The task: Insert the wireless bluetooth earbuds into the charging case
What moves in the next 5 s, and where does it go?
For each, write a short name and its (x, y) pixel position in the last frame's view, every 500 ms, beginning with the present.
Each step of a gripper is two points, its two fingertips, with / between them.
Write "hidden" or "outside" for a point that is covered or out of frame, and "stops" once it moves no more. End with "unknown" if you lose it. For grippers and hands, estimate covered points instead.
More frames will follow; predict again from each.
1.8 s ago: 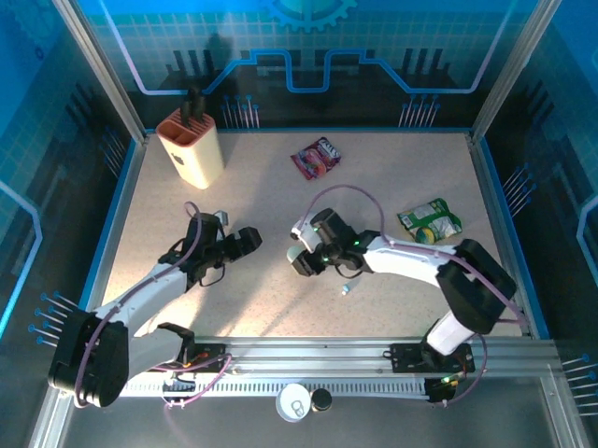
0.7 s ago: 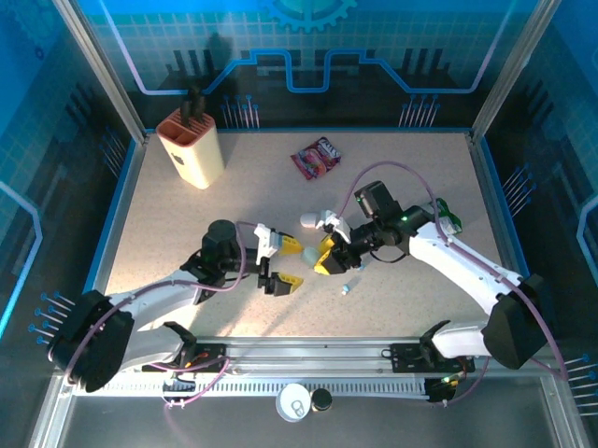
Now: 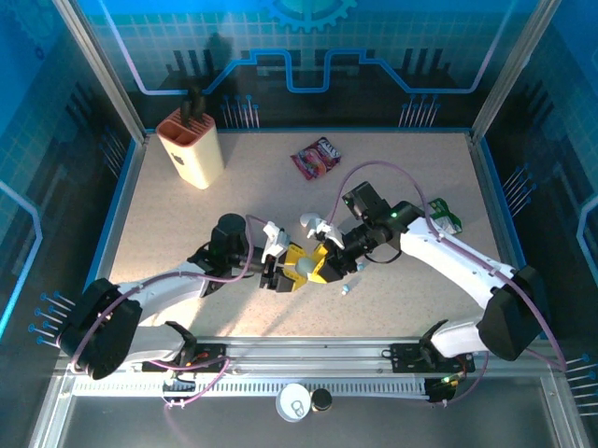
mint green charging case: (307, 267) (308, 267) (311, 264) (312, 264) (312, 263) (311, 257) (310, 253) stops
robot's left gripper: (310, 262)/(307, 280) (310, 266)/(308, 278) (311, 263)/(309, 274) (310, 264)/(309, 274) (311, 262)/(309, 273) (310, 255)/(309, 266) (309, 252)/(308, 262) (308, 254)/(307, 264) (307, 254)/(307, 265) (308, 249)/(307, 268) (308, 248)/(307, 266)
robot's right gripper: (313, 276)/(312, 267) (314, 277)/(314, 268) (315, 278)/(315, 260) (319, 257)/(325, 238) (322, 244)/(332, 225) (313, 261)/(320, 236) (312, 254)/(321, 232) (314, 246)/(320, 232) (314, 244)/(314, 244) (315, 239)/(316, 238) (313, 244)/(313, 243)

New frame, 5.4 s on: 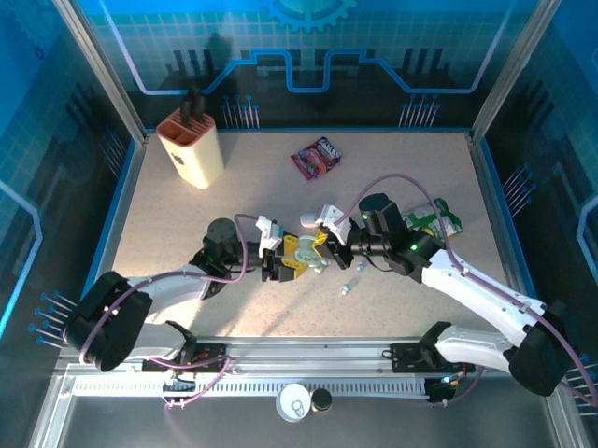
mint green charging case: (309, 250) (309, 249) (307, 243) (296, 231) (268, 210) (251, 200) stops
robot's left gripper: (308, 250)/(307, 266) (308, 252)/(308, 264) (306, 246)/(307, 256) (296, 234)/(298, 244) (266, 214)/(271, 222) (252, 205)/(258, 213) stops
robot's right gripper: (313, 243)/(313, 242) (312, 243)/(313, 242) (313, 240)/(323, 221) (339, 223)/(355, 217) (322, 250)/(338, 241) (317, 257)/(330, 245) (321, 260)/(332, 249) (324, 261)/(334, 251) (328, 260)/(334, 255) stops

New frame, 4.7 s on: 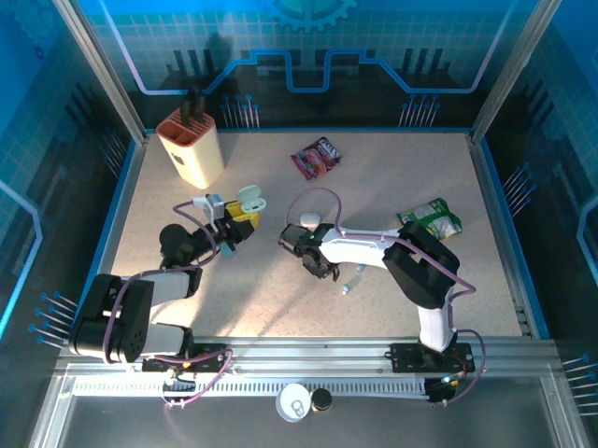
mint green charging case: (251, 200) (252, 200) (262, 206) (275, 213) (288, 219) (299, 224) (305, 226) (309, 226) stops
first mint green earbud: hidden hidden hidden (333, 248) (328, 243) (314, 238) (305, 234) stops
robot's left gripper: (252, 205)/(258, 212) (252, 205)/(258, 213) (258, 210)/(263, 217) (276, 220)/(280, 228) (289, 224)/(292, 232) (296, 227)/(300, 236) (303, 230)/(307, 240) (308, 230)/(311, 239) stops
robot's right gripper: (328, 263)/(333, 258) (328, 263)/(332, 259) (327, 253)/(332, 250) (330, 244)/(334, 245) (328, 238)/(330, 240) (320, 230)/(321, 233) (303, 227)/(305, 229) stops

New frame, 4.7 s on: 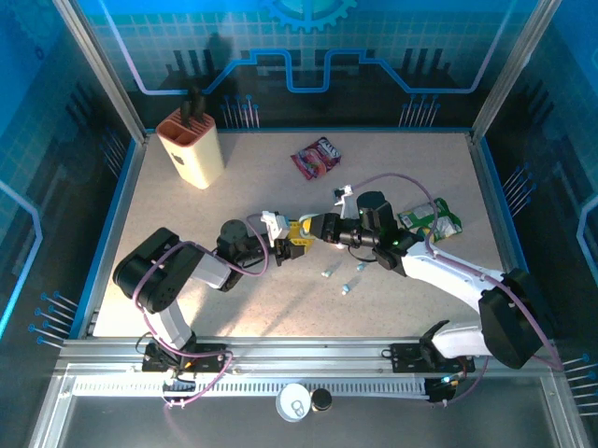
mint green charging case: (311, 227) (311, 226) (312, 226) (312, 226) (312, 226) (304, 218) (300, 216) (298, 215) (295, 215) (296, 218) (296, 221)
first mint green earbud: (305, 232) (305, 232) (306, 231) (306, 231) (306, 231) (299, 223) (296, 221) (293, 221) (292, 220) (292, 223) (292, 226)
robot's left gripper: (309, 230)/(313, 239) (310, 228)/(313, 238) (310, 229)/(314, 239) (310, 228)/(314, 238) (311, 229)/(314, 239) (304, 222)/(308, 231) (293, 217)/(298, 225) stops
robot's right gripper: (307, 225)/(308, 225) (306, 225)/(308, 226) (307, 225)/(311, 226) (309, 226)/(314, 226) (309, 227)/(314, 228) (321, 230)/(329, 229) (334, 266)/(345, 270) (322, 270)/(332, 275) (323, 271)/(330, 274) (324, 271)/(330, 274) (327, 266)/(332, 267)

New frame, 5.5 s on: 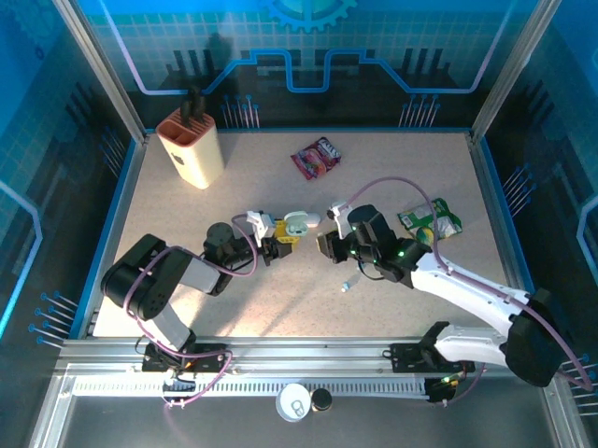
mint green charging case: (296, 224) (299, 229) (301, 231) (301, 232) (302, 233) (302, 235) (302, 233) (303, 228) (303, 224) (321, 220) (346, 219)
second mint green earbud: (320, 235) (307, 227) (306, 233) (306, 235) (305, 238) (306, 241) hidden hidden hidden hidden hidden
robot's left gripper: (295, 228)/(299, 237) (298, 232)/(301, 241) (299, 235)/(302, 245) (300, 236)/(303, 246) (300, 237)/(303, 246) (301, 237)/(304, 247) (300, 235)/(303, 244) (301, 227)/(304, 237) (303, 223)/(307, 233) (299, 213)/(308, 234) (265, 205)/(291, 220)
robot's right gripper: (320, 239)/(325, 236) (312, 227)/(317, 222) (311, 236)/(315, 231) (309, 238)/(313, 233) (306, 238)/(314, 228) (302, 216)/(311, 210) (302, 223)/(309, 218) (316, 218)/(327, 221) (305, 219)/(309, 223) (314, 218)/(316, 220) (353, 210)/(357, 211)

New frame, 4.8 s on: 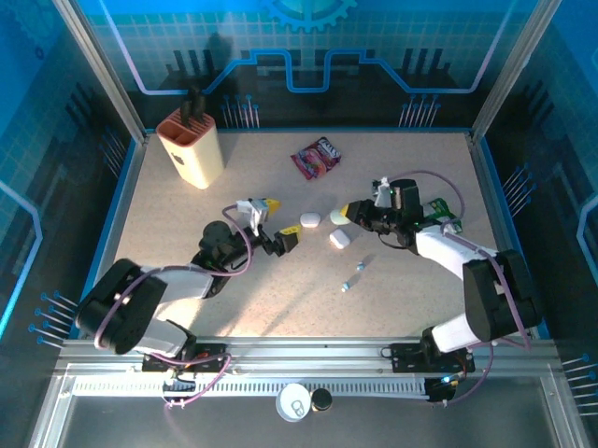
mint green charging case: (340, 217) (354, 220) (362, 221) (362, 221) (362, 221) hidden hidden hidden hidden hidden hidden
blue charging case: hidden hidden hidden hidden hidden hidden (256, 223) (297, 237) (306, 240) (315, 233) (318, 223)
robot's left gripper: (281, 205)/(301, 226) (247, 217)/(277, 225) (225, 237)/(257, 237) (220, 247)/(241, 243) (220, 253)/(238, 250) (225, 249)/(237, 248) (254, 230)/(264, 232) (299, 238)/(304, 248) (304, 239)/(309, 250) (297, 227)/(312, 253) (305, 220)/(318, 248)
robot's right gripper: (345, 212)/(348, 214) (359, 216)/(363, 218) (363, 208)/(381, 213) (365, 210)/(384, 212) (364, 212)/(383, 214) (364, 211)/(383, 212) (337, 221)/(354, 220) (314, 228)/(326, 229) (309, 237)/(313, 238) (321, 228)/(324, 230) (327, 218)/(327, 221)

